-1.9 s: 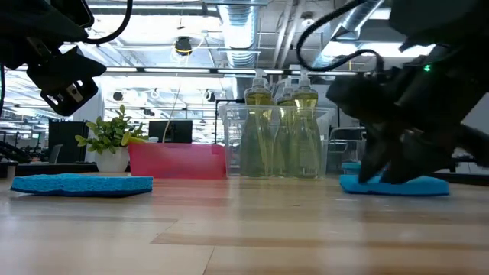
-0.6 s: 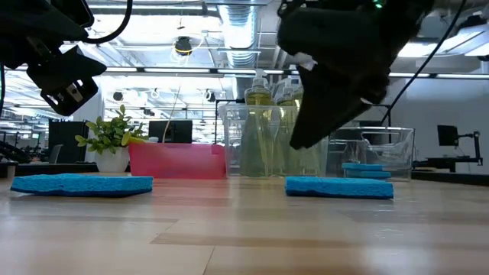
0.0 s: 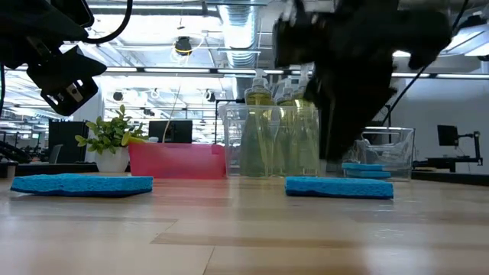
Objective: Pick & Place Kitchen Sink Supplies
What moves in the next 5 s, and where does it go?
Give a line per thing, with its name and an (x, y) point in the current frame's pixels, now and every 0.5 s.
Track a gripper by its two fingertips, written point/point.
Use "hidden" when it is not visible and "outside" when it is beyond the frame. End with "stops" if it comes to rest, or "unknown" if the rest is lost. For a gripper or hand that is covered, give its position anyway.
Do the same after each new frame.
blue sponge: (339, 187) (339, 187) (331, 186) (319, 186) (307, 186) (294, 186) (292, 188) (292, 188) (292, 188) (304, 188) (327, 112)
left gripper: (88, 36)/(106, 69) (88, 36)/(106, 69) (88, 36)/(107, 69) (87, 36)/(107, 69) (88, 37)/(108, 69) (90, 39)/(109, 70) (93, 41)/(112, 72) (93, 41)/(112, 72) (93, 41)/(112, 72) (93, 41)/(112, 72) (93, 47)/(112, 75)
right gripper: (332, 163)/(322, 159) (327, 141)/(318, 142) (328, 175)/(318, 172) (323, 185)/(313, 180) (319, 138)/(312, 134) (321, 61)/(314, 57) (312, 73)/(307, 68) (306, 135)/(299, 130) (300, 177)/(293, 172) (313, 185)/(305, 180) (336, 107)/(328, 105)

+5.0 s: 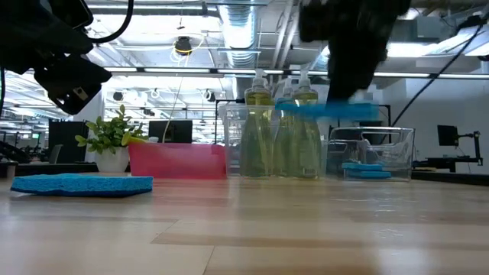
blue sponge: (327, 112) (343, 22) (362, 40) (375, 71) (369, 99) (363, 118) (363, 125) (363, 132) (363, 137) stops
left gripper: (93, 47)/(112, 75) (118, 57)/(128, 79) (148, 73)/(149, 87) (166, 85)/(162, 97) (170, 88)/(164, 96) (168, 83)/(161, 90) stops
right gripper: (336, 107)/(328, 105) (351, 17)/(348, 20) (372, 37)/(368, 36) (384, 67)/(379, 68) (377, 93)/(372, 95) (371, 112)/(365, 114) (371, 120)/(366, 121) (371, 127)/(366, 128) (371, 132)/(366, 133) stops

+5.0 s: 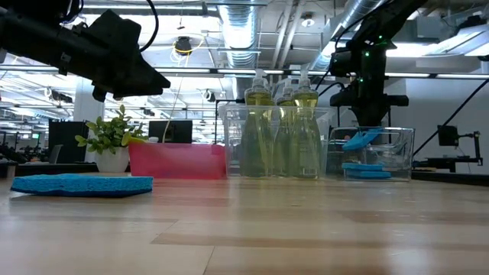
blue sponge: (363, 139) (363, 139) (368, 151) (373, 160) stops
left gripper: (170, 84)/(163, 92) (170, 84)/(163, 92) (170, 84)/(163, 92) (170, 85)/(163, 92) (170, 85)/(163, 92) (170, 84)/(163, 92) (166, 88)/(164, 100) (133, 109)/(129, 112) (95, 166)/(101, 160) (80, 185)/(99, 175) (87, 175)/(100, 165)
right gripper: (371, 132)/(366, 134) (371, 132)/(366, 134) (373, 133)/(365, 133) (374, 132)/(363, 132) (374, 127)/(361, 127) (362, 82)/(352, 79) (341, 65)/(333, 61) (320, 51)/(313, 43) (318, 42)/(313, 31) (312, 36)/(307, 23) (308, 31)/(302, 16)

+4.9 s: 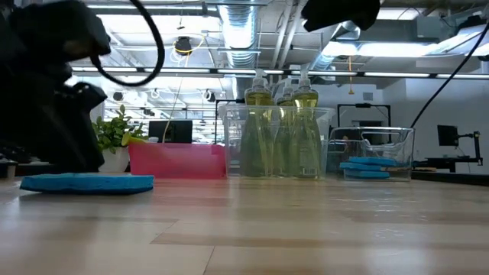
blue sponge: (87, 183) (85, 184) (82, 183) (87, 171) (115, 134) (156, 97) (157, 99) (154, 100) (165, 93) (204, 78) (222, 75)
left gripper: (90, 173)/(102, 163) (75, 185)/(94, 176) (81, 186)/(89, 177) (88, 169)/(92, 161) (113, 123)/(114, 121) (155, 80)/(149, 92) (153, 84)/(149, 94) (141, 89)/(144, 93) (144, 92)/(148, 86) (184, 82)/(187, 73) (204, 78)/(206, 69)
right gripper: (308, 31)/(302, 16) (308, 31)/(302, 16) (309, 40)/(303, 25) (301, 82)/(292, 70) (265, 100)/(253, 86) (237, 64)/(228, 47) (232, 86)/(219, 61) (245, 109)/(227, 71) (244, 109)/(225, 69) (241, 105)/(229, 58) (236, 104)/(235, 55)

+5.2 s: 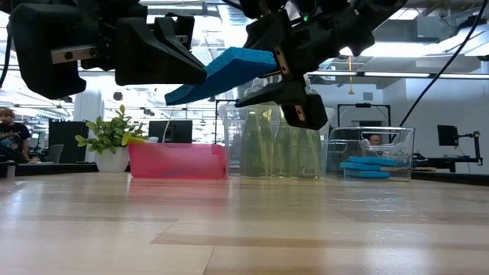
blue sponge: (222, 76) (222, 78) (216, 75) (216, 62) (228, 45) (273, 20) (318, 8) (368, 50) (370, 90) (360, 116) (359, 128)
left gripper: (204, 79)/(206, 70) (203, 81)/(206, 72) (201, 81)/(203, 71) (192, 66)/(193, 58) (182, 49)/(183, 44) (180, 41)/(179, 32) (177, 35)/(175, 23) (173, 36)/(172, 26) (171, 45)/(172, 36) (171, 48)/(173, 40) (171, 49)/(173, 40)
right gripper: (235, 105)/(238, 56) (231, 98)/(241, 58) (233, 79)/(237, 56) (236, 65)/(239, 46) (240, 56)/(243, 37) outside outside (397, 59)/(393, 54) (376, 82)/(371, 78) (365, 108)/(359, 106) (365, 120)/(359, 118)

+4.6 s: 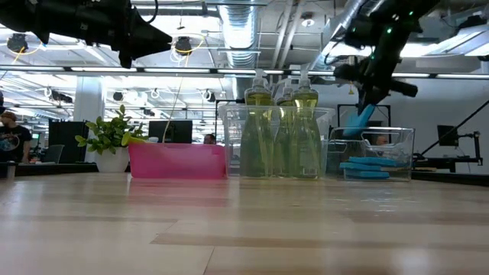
blue sponge: (359, 121) (359, 130) (359, 136) (360, 136) (364, 141) (372, 150) stops
left gripper: (171, 48)/(173, 40) (171, 49)/(173, 40) (171, 50)/(172, 41) (170, 51)/(172, 42) (170, 52)/(172, 43) (170, 53)/(172, 44) (170, 53)/(172, 44) (170, 53)/(172, 44) (170, 53)/(172, 44) (170, 55)/(171, 46) (161, 38)/(163, 31)
right gripper: (364, 113)/(358, 112) (365, 121)/(359, 120) (366, 126)/(360, 125) (367, 126)/(360, 125) (369, 126)/(360, 125) (370, 125)/(360, 124) (370, 123)/(364, 121) (375, 139)/(371, 139) (375, 142)/(370, 142) (375, 144)/(370, 144) (365, 119)/(360, 118)

